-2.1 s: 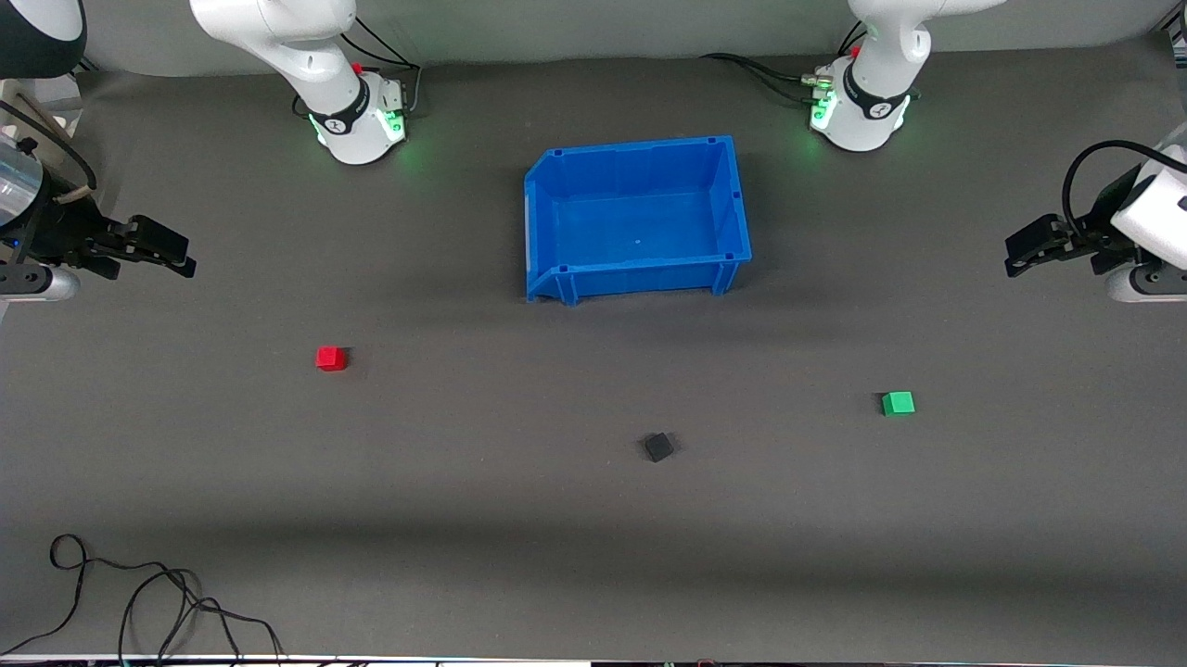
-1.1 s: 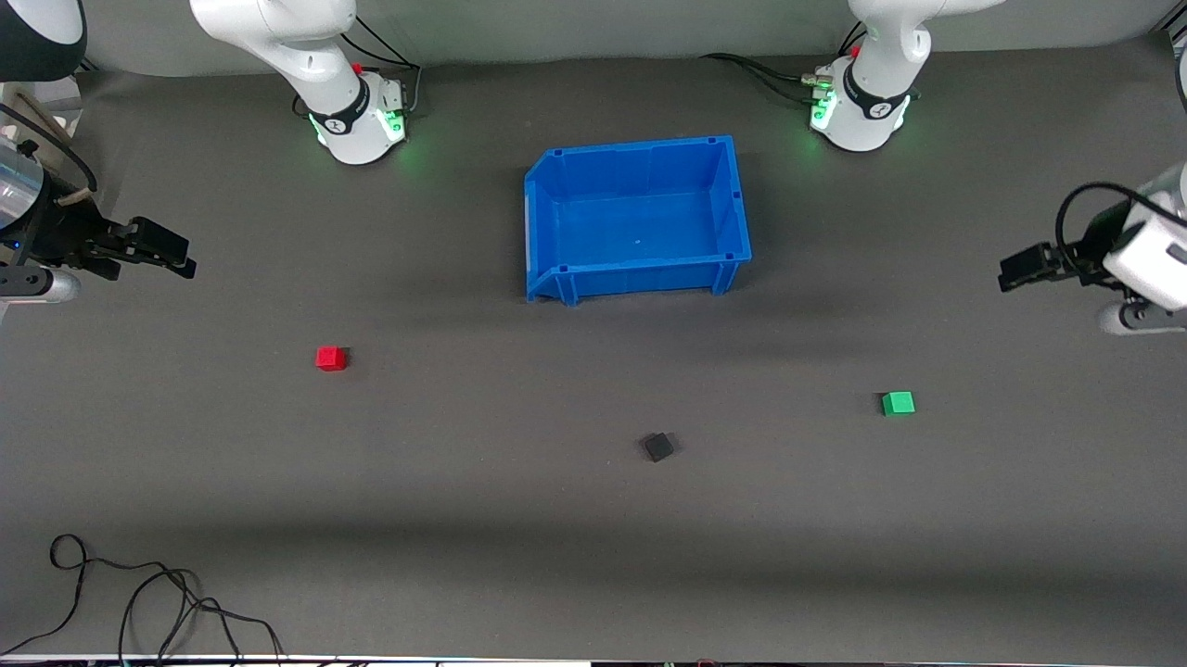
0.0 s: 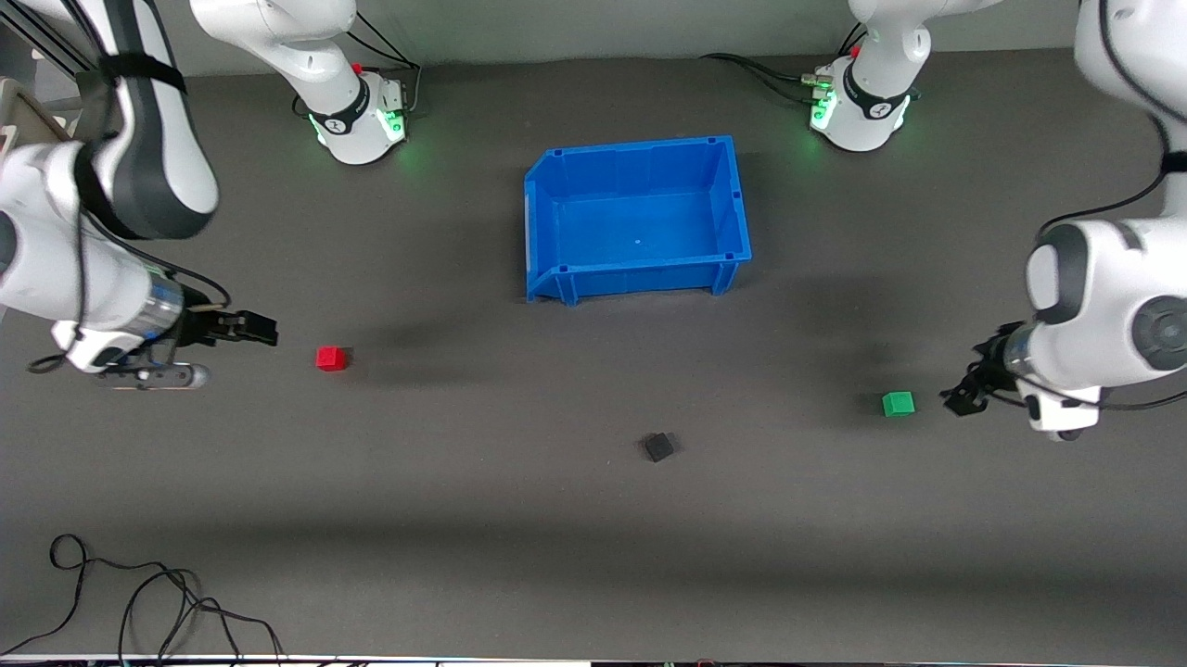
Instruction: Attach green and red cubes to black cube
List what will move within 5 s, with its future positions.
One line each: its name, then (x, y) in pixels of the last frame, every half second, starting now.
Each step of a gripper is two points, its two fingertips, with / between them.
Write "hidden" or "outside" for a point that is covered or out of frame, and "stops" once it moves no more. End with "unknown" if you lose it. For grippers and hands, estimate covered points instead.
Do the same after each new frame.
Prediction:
red cube: (330, 358) (330, 358) (330, 358) (330, 358) (330, 358) (331, 358) (338, 359) (349, 363) (365, 368) (414, 375) (465, 385)
green cube: (898, 402) (898, 402) (898, 402) (898, 402) (894, 413) (865, 442) (821, 450) (790, 449) (760, 448) (741, 446) (717, 443)
robot's left gripper: (945, 396)/(976, 353) (914, 434)/(914, 387) (910, 433)/(906, 388) (903, 423)/(899, 384) (905, 423)/(902, 403) (869, 460)/(863, 438) (815, 463)/(810, 440) (781, 461)/(776, 439) (770, 466)/(764, 444) (769, 465)/(763, 443) (725, 454)/(718, 434)
robot's right gripper: (217, 340)/(274, 340) (264, 353)/(314, 353) (293, 367)/(339, 368) (304, 366)/(348, 367) (315, 364)/(350, 364) (323, 365)/(342, 365) (326, 363)/(344, 367) (319, 362)/(333, 376) (363, 360)/(371, 380) (410, 365)/(415, 387) (465, 374)/(467, 396)

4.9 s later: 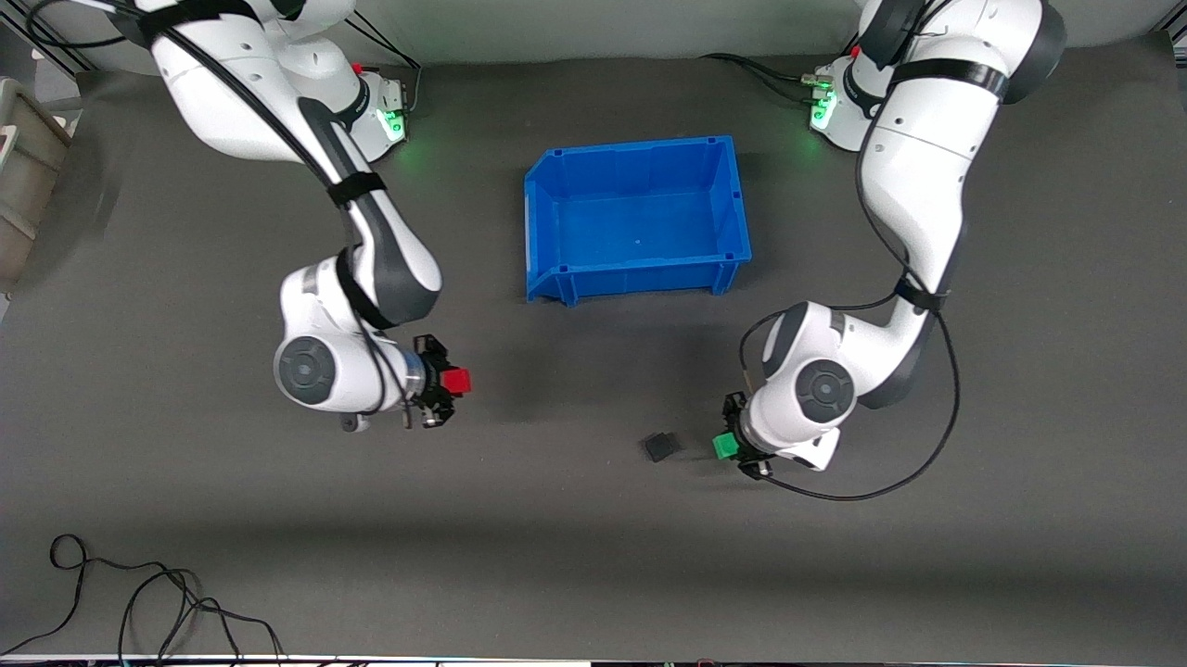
red cube: (454, 382) (514, 399) (528, 413) (558, 405) (584, 393) (591, 397) (595, 404) stops
green cube: (725, 445) (681, 437) (679, 437) (651, 428) (639, 417) (636, 412) (634, 408) (634, 410) (636, 414) (635, 423) (634, 426)
black cube: (657, 446) (658, 446) (659, 444) (632, 431) (621, 417) stops
robot's left gripper: (732, 456)/(725, 435) (690, 447)/(683, 426) (687, 447)/(680, 427) (662, 443)/(657, 423) (641, 433)/(642, 412) (637, 423)/(641, 403) (637, 423)/(640, 403) (638, 424)/(641, 403) (639, 428)/(642, 407) (639, 433)/(644, 403) (646, 449)/(651, 398)
robot's right gripper: (455, 372)/(458, 394) (512, 389)/(510, 411) (527, 402)/(524, 424) (555, 401)/(550, 422) (588, 381)/(582, 402) (588, 393)/(582, 413) (594, 395)/(588, 415) stops

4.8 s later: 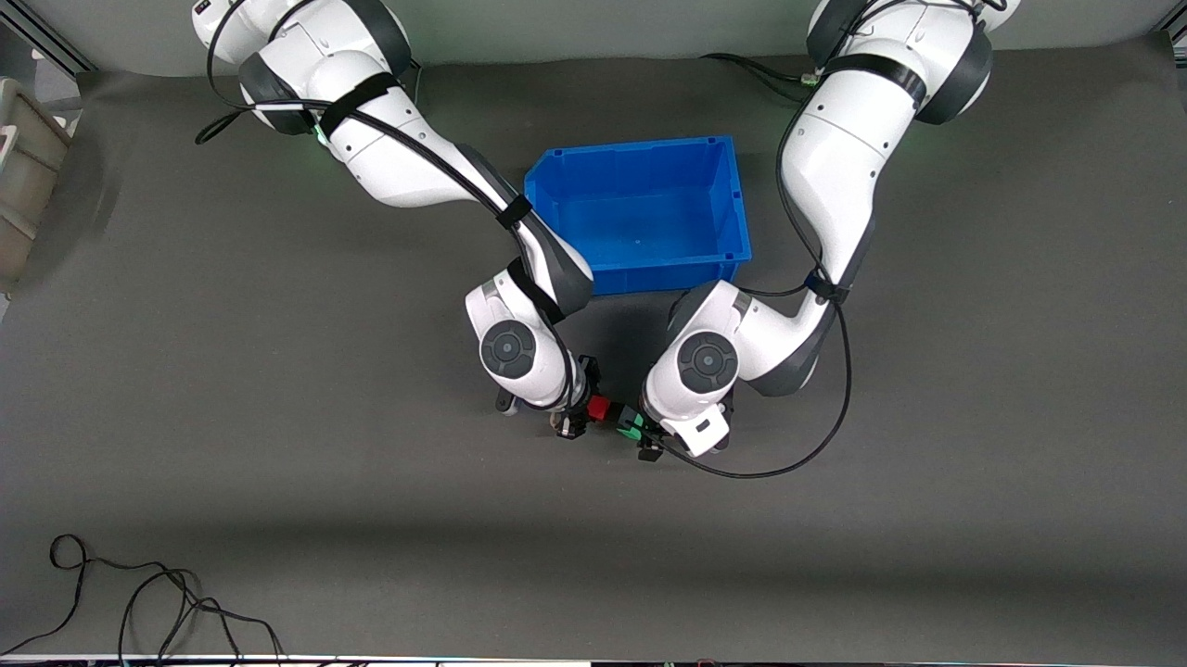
robot's left gripper: (641, 444)/(647, 394) (687, 474)/(690, 420) (797, 481)/(812, 425) (952, 427)/(1001, 390) (1040, 362)/(1112, 358) (1040, 351)/(1115, 347) (1041, 351)/(1116, 346) (1012, 352)/(1087, 342) (1019, 354)/(1093, 342) (1017, 351)/(1090, 339) (1012, 343)/(1086, 333)
robot's right gripper: (597, 398)/(591, 418) (599, 399)/(592, 422) (599, 404)/(593, 429) (570, 398)/(567, 426) (524, 385)/(523, 417) (416, 325)/(438, 385) (341, 296)/(377, 350) (213, 296)/(267, 325) (196, 292)/(261, 310) (168, 295)/(235, 307) (140, 289)/(203, 290)

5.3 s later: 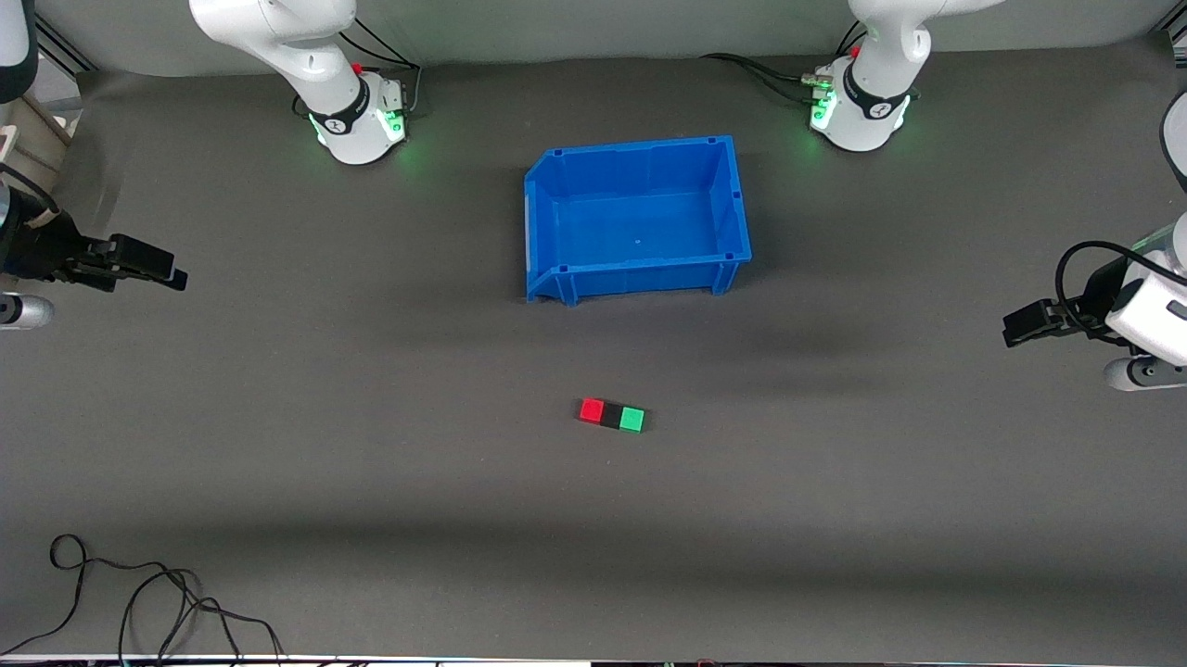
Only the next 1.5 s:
robot's left gripper: (1010, 340)/(1084, 332) (1034, 335)/(1110, 331) (1026, 328)/(1100, 322) (1025, 326)/(1099, 320)

